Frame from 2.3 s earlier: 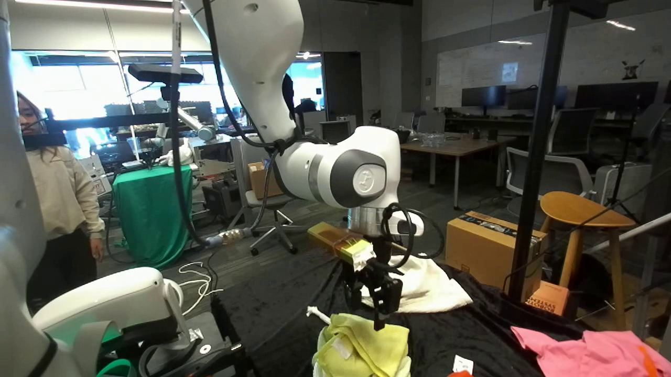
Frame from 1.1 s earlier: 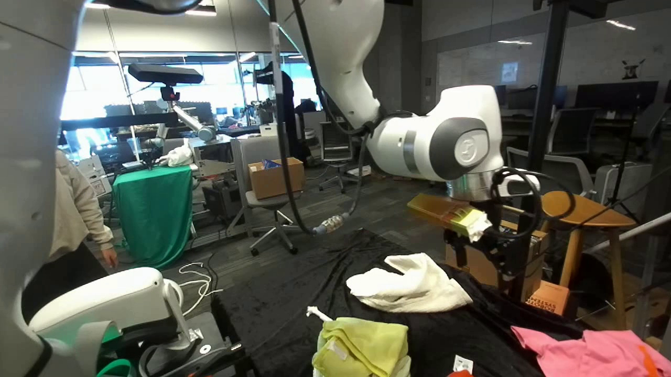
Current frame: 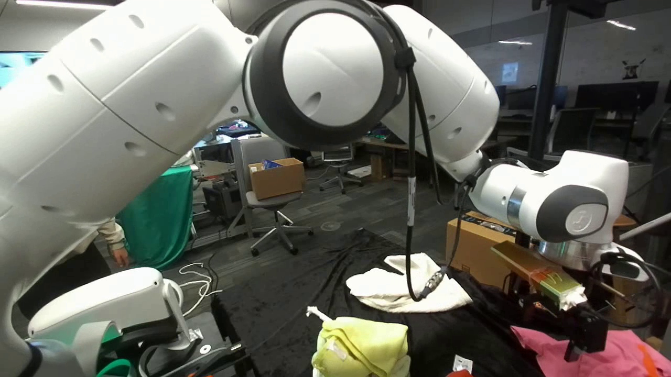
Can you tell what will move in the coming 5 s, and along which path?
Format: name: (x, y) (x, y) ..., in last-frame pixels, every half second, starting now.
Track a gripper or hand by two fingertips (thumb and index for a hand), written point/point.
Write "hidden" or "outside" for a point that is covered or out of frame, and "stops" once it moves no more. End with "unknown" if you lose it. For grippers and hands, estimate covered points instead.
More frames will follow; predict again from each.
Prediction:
pink cloth with orange print: (596, 358) (596, 358) (596, 358) (596, 359) (595, 359) (594, 360) (593, 360) (591, 358) (585, 355) (577, 349) (535, 328)
gripper: (571, 360)/(528, 323) outside/(548, 346) outside/(562, 367) outside outside outside outside (608, 376)/(607, 375) (590, 333)/(589, 332) (555, 307)/(553, 305) (500, 263)/(499, 262)

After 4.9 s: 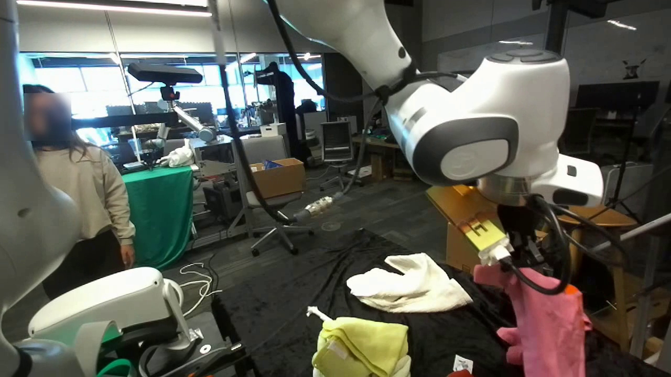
pink cloth with orange print: (544, 330) (475, 315) (464, 309) (456, 304) (449, 304) (441, 316) (418, 349) stops
human hand on the right: (124, 260)/(128, 267) (122, 258)/(126, 265) (118, 259)/(122, 266) (115, 261)/(119, 268) (112, 262)/(116, 269) (111, 262)/(115, 269) (110, 262)/(114, 269) (111, 259)/(115, 266) (117, 254)/(121, 261) (123, 250)/(127, 256) (124, 249)/(128, 255)
gripper: (507, 269)/(506, 268) (451, 230)/(450, 228) (435, 220)/(434, 219) (447, 210)/(445, 209) (448, 191)/(446, 190) (446, 220)/(442, 216) (455, 252)/(432, 225) (450, 245)/(418, 214) (411, 228)/(380, 212) (398, 247)/(369, 236) (408, 269)/(380, 257)

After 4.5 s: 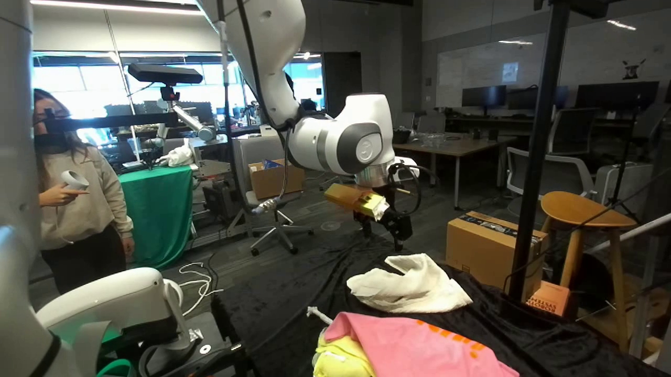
human hand on the left: (68, 184)/(88, 192) (71, 194)/(88, 201) (73, 205)/(88, 210) (70, 213)/(85, 216) outside outside outside outside outside outside outside
gripper: (399, 249)/(370, 237) (408, 270)/(380, 258) (397, 282)/(372, 269) (398, 293)/(374, 280) (401, 297)/(378, 284) (401, 295)/(378, 281) (398, 295)/(378, 282) (390, 289)/(383, 285) (383, 279)/(382, 278) (389, 272)/(387, 272) (403, 254)/(402, 253)

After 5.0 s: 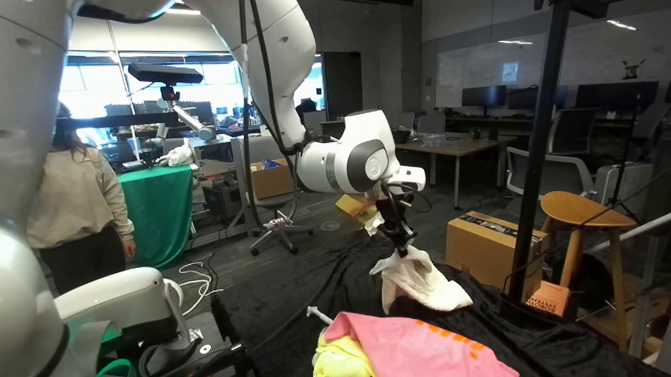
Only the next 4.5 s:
white towel: (417, 283) (406, 278) (380, 275) (369, 279) (368, 301) (368, 337) stops
human hand on the right: (126, 252)/(130, 259) (126, 252)/(130, 259) (126, 252)/(130, 260) (126, 252)/(131, 260) (127, 252)/(131, 260) (126, 252)/(130, 260) (126, 252)/(130, 260) (126, 251)/(130, 259) (101, 264)/(106, 271) (83, 272)/(89, 280)
gripper: (403, 254)/(402, 253) (405, 240)/(404, 239) (372, 237)/(370, 236) (365, 243)/(364, 241) (376, 260)/(370, 253) (375, 262)/(356, 244) (356, 245)/(330, 228) (338, 248)/(311, 229) (369, 222)/(342, 203) (373, 221)/(346, 202)

